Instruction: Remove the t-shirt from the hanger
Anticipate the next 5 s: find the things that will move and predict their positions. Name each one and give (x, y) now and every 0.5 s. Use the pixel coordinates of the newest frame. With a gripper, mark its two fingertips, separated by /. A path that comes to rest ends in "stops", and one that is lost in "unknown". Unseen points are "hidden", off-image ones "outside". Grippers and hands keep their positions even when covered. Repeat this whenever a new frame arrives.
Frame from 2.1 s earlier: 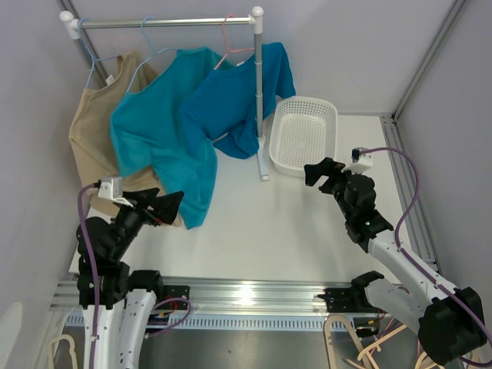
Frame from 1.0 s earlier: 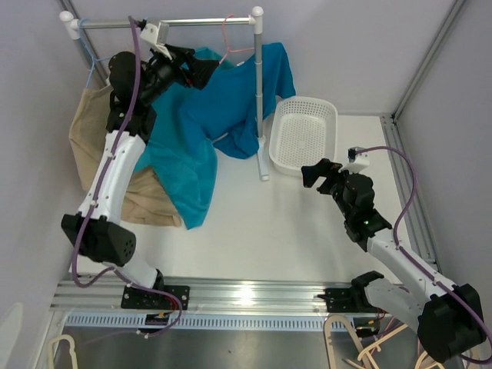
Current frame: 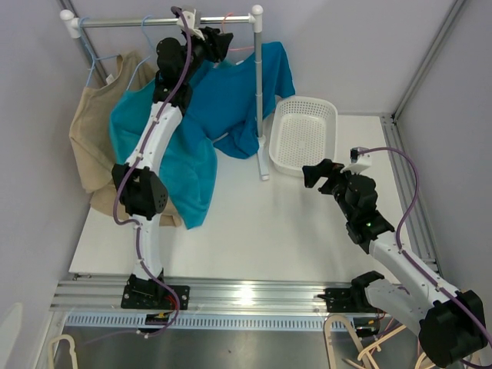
blue t-shirt: (237, 100) (237, 100) (236, 98) (229, 95) (218, 95) (213, 152) (207, 181) (210, 180) (212, 181) (225, 199) (234, 199)
pink wire hanger: (237, 66) (237, 67) (230, 64) (219, 54) (197, 46) hidden hidden hidden hidden (194, 150) (171, 171)
robot's left gripper: (220, 31)/(232, 34) (226, 33)/(237, 36) (234, 46)/(234, 46) (225, 35)/(225, 35) (202, 29)/(202, 29) (180, 91)/(180, 91) (166, 120)/(166, 120) (168, 122)/(168, 122) (167, 128)/(167, 128) (176, 121)/(176, 121) (174, 128)/(174, 128)
robot's right gripper: (304, 167)/(327, 170) (305, 167)/(327, 170) (304, 168)/(327, 171) (304, 169)/(327, 173) (300, 172)/(322, 175) (239, 198)/(256, 181) (211, 229)/(222, 204) (194, 240)/(208, 215) (209, 209)/(209, 209) (224, 250)/(224, 250) (263, 235)/(263, 235)

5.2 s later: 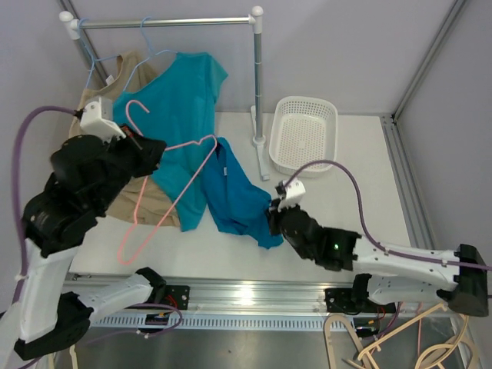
blue t-shirt: (238, 199) (238, 197) (241, 210) (276, 142) (298, 119) (294, 142) stops
pink wire hanger: (161, 181) (160, 154) (175, 119) (189, 92) (203, 71) (219, 67) (229, 69) (236, 71) (228, 67) (239, 71) (227, 70)
robot's left gripper: (165, 142)/(165, 142) (179, 136)/(179, 136) (172, 83)/(172, 83) (202, 68)/(202, 68) (206, 37)/(206, 37) (225, 44)/(225, 44) (231, 47)/(249, 49) (207, 46)/(233, 50) (139, 40)/(169, 40) (137, 52)/(164, 50) (154, 56)/(163, 54)
robot's right gripper: (265, 208)/(265, 208) (220, 187)/(245, 178) (235, 204)/(235, 204) (260, 129)/(261, 129) (314, 85)/(315, 85) (293, 135)/(313, 140) (301, 103)/(323, 107) (298, 113)/(320, 117) (294, 124)/(315, 127) stops

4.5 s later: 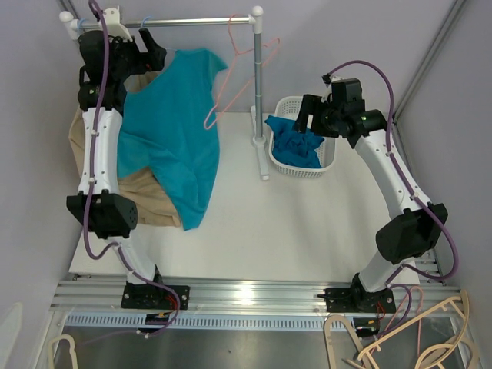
teal t-shirt: (175, 131) (176, 129) (185, 126) (186, 127) (185, 128) (184, 128) (187, 127) (191, 126) (193, 120) (193, 133) (196, 148)
pink wire hanger: (240, 72) (226, 70) (231, 69) (238, 71) (228, 67) (239, 71) (238, 71) (232, 69) (236, 70) (230, 68) (236, 71)
light blue wire hanger: (159, 70) (160, 68) (169, 62) (173, 67) (172, 69) (173, 69) (172, 69) (174, 67) (170, 63) (174, 84) (178, 103)
robot's left gripper: (138, 53)/(164, 51) (154, 55)/(163, 54) (160, 48)/(169, 46) (167, 51)/(178, 48) (165, 45)/(179, 43) (157, 43)/(176, 42) (158, 49)/(177, 47) (172, 48)/(172, 48) (167, 38)/(167, 38) (158, 57)/(158, 57) (163, 78)/(163, 78)
robot's right gripper: (294, 128)/(315, 130) (296, 126)/(317, 129) (293, 127)/(315, 130) (290, 132)/(311, 135) (289, 131)/(310, 134) (288, 131)/(309, 134) (288, 131)/(309, 134) (288, 132)/(309, 136) (282, 132)/(302, 133) (213, 176)/(227, 157) (196, 179)/(196, 179)

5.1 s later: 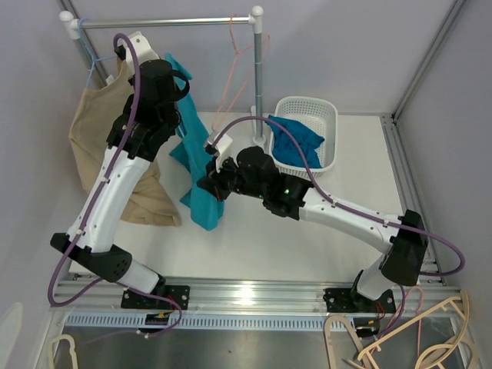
teal t-shirt: (197, 149) (201, 177) (219, 189) (245, 163) (303, 104) (297, 107) (296, 128) (294, 143) stops
light blue wire hanger: (178, 105) (187, 134) (167, 205) (153, 211) (167, 184) (169, 152) (170, 117) (177, 89) (187, 71) (205, 70) (215, 69)
robot's left gripper: (162, 79)/(162, 79) (171, 85)/(171, 85) (166, 177)/(166, 177) (157, 179)/(157, 179) (161, 154)/(161, 154) (155, 120)/(155, 120) (153, 88)/(153, 88) (178, 62)/(178, 62) (189, 42)/(189, 42) (211, 45)/(211, 45) (223, 46)/(223, 46)
robot's right gripper: (198, 184)/(198, 184) (222, 214)/(222, 214) (237, 178)/(237, 178) (272, 89)/(272, 89) outside (329, 15)/(329, 15) (306, 126)/(307, 126) (304, 108)/(328, 116) (312, 103)/(338, 108) (318, 112)/(345, 117) (324, 108)/(352, 113)

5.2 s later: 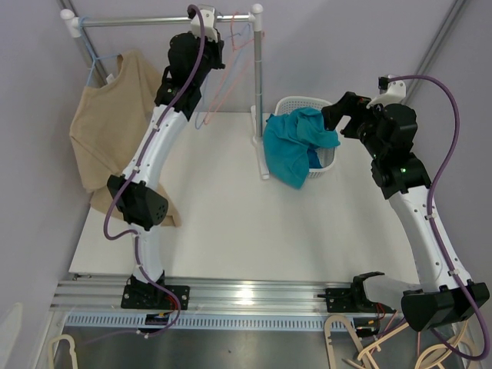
beige t-shirt: (123, 146) (123, 146) (123, 146) (123, 146) (123, 146) (123, 146) (123, 146) (125, 145) (132, 142) (135, 143) (141, 143)
pink wire hanger: (234, 68) (239, 71) (242, 71) stops
light blue wire hanger: (218, 68) (222, 56) (227, 68) (223, 68) stops
light blue wire hanger: (101, 77) (101, 77) (101, 77) (101, 77) (101, 77) hidden hidden (103, 75) (107, 72) (109, 72) (112, 72)
robot's left gripper: (222, 42)/(222, 42) (223, 33)/(223, 33) (220, 51)/(242, 56) (192, 47)/(221, 51) (128, 48)/(161, 46) (92, 59)/(125, 53) (84, 66)/(114, 59) (96, 64)/(118, 60) (104, 66)/(121, 62) (108, 60)/(118, 57) (114, 54)/(114, 54)
robot's right gripper: (324, 108)/(352, 113) (324, 109)/(351, 113) (324, 113)/(350, 118) (319, 119)/(344, 124) (315, 121)/(339, 124) (309, 120)/(333, 124) (304, 123)/(328, 125) (298, 117)/(323, 119) (298, 114)/(324, 116) (297, 115)/(323, 117) (296, 119)/(321, 120)

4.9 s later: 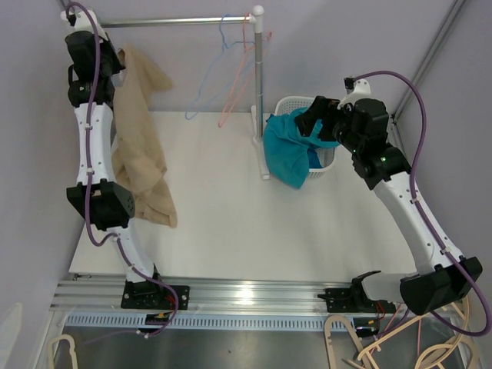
beige t-shirt: (141, 144) (140, 141) (144, 151) (150, 163) (154, 179) (155, 188) (158, 192) (162, 198) (173, 211) (180, 209) (185, 202)
light blue wire hanger: (221, 68) (223, 68) (223, 68) (223, 68) (224, 68) (222, 68) (224, 68) (224, 68) (225, 69) (229, 70) (231, 72)
light blue wire hanger: (111, 73) (113, 64) (128, 77) (143, 100) (147, 113) (154, 120) (155, 125) (160, 130) (174, 145) (167, 160) (144, 202)
robot's left gripper: (114, 54)/(114, 54) (113, 45)/(113, 45) (126, 56)/(126, 56) (142, 80)/(142, 80) (145, 91)/(145, 91) (146, 90)/(146, 90) (143, 94)/(143, 94) (158, 107)/(158, 107) (167, 110)/(167, 110) (175, 125)/(175, 125) (150, 164)/(150, 164)
robot's right gripper: (296, 118)/(321, 120) (295, 128)/(320, 129) (284, 139)/(309, 135) (221, 185)/(239, 166) (162, 216)/(177, 191) (176, 229)/(176, 229) (188, 232)/(188, 232) (183, 244)/(183, 244) (191, 238)/(191, 238) (207, 199)/(207, 199) (233, 159)/(233, 159)

